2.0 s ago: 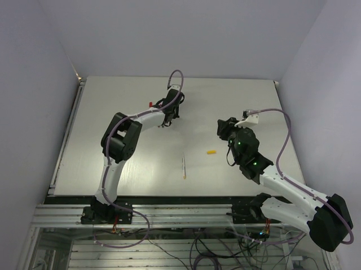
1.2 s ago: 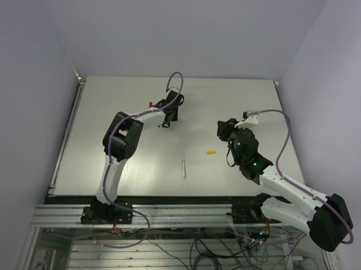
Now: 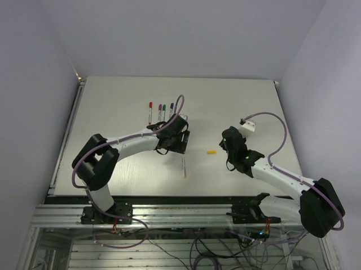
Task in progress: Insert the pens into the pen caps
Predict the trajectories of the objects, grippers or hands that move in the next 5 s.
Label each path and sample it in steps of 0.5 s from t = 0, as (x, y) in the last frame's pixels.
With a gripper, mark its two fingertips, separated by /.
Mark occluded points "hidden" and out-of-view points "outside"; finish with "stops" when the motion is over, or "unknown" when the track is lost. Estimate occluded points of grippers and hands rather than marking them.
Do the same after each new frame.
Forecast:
white pen with yellow end: (184, 167) (184, 167) (182, 166) (180, 166) (178, 165) (173, 163) (170, 162) stops
robot's left gripper: (170, 147)/(184, 151) (176, 159)/(188, 164) (176, 166)/(184, 171) (179, 168)/(179, 168) (177, 167)/(177, 167) (170, 164)/(170, 164) stops
robot's right gripper: (225, 137)/(230, 139) (225, 137)/(230, 139) (226, 137)/(230, 139) (221, 141)/(225, 144) (211, 147)/(220, 152) (207, 145)/(217, 150) (208, 149)/(217, 154) (210, 150)/(213, 151) (208, 147)/(213, 150) (209, 146)/(213, 148) (212, 147)/(212, 147)

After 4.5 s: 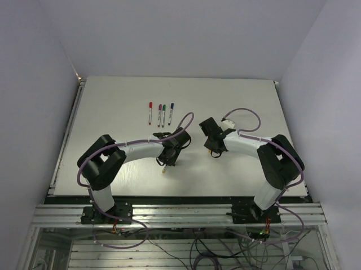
white pen with yellow end: (170, 161) (170, 161) (179, 150) (191, 137) (203, 133) (210, 130) (211, 130) (211, 130) (208, 130) (206, 130) (202, 130)
yellow pen cap: (212, 151) (213, 152) (218, 142) (223, 127) (223, 116) (222, 111) (220, 111) (218, 113) (213, 116) (209, 116) (203, 117)
robot's left gripper: (168, 163)/(168, 163) (169, 163)/(169, 163) (178, 149)/(178, 149) (196, 134)/(196, 134) (207, 134)/(207, 134) (209, 136)/(209, 136) (211, 136)/(211, 136) (211, 135)/(211, 135) (209, 134)/(209, 134) (207, 133)/(207, 133) (202, 132)/(202, 132)
robot's right gripper: (209, 146)/(213, 148) (212, 147)/(212, 147) (218, 135)/(219, 135) (230, 118)/(231, 119) (227, 110)/(228, 111) (224, 108)/(225, 108) (221, 109)/(222, 109) (220, 110)/(221, 110) (214, 115)/(215, 114) (209, 115)/(210, 115) (203, 117)/(203, 116)

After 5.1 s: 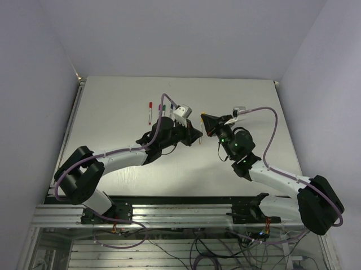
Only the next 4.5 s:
white pen with yellow end: (201, 130) (204, 109) (197, 109) hidden (178, 114) stops
yellow pen cap: (202, 117) (204, 97) (199, 98) hidden hidden hidden hidden (178, 105) stops
robot's left gripper: (201, 132)/(201, 132) (204, 116)/(204, 116) (197, 115)/(197, 115) (181, 118)/(181, 118) (179, 116)/(180, 116) (177, 116)/(181, 117) (175, 109)/(179, 109) (148, 100)/(153, 99) (130, 100)/(135, 99) (133, 101)/(137, 99)
robot's right gripper: (202, 116)/(203, 116) (202, 110)/(208, 110) (230, 105)/(238, 107) (231, 121)/(238, 123) (233, 130)/(240, 133) (234, 132)/(241, 135) (243, 131)/(250, 135) (263, 132)/(269, 138) (260, 131)/(270, 144) (262, 131)/(271, 145)

